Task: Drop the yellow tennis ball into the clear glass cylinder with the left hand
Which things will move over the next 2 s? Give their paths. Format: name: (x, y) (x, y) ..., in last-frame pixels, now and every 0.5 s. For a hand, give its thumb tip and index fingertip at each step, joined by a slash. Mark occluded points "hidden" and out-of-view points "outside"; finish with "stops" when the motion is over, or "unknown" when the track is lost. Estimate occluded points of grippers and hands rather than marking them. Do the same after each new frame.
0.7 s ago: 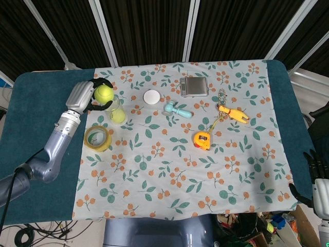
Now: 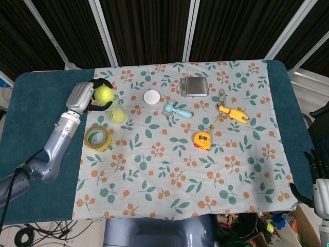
yellow tennis ball: (104, 95) (108, 102) (113, 108) stops
left hand: (112, 102)/(113, 87) (113, 107)/(115, 85) (115, 112)/(117, 81) (109, 119)/(113, 87) (82, 141)/(85, 106)

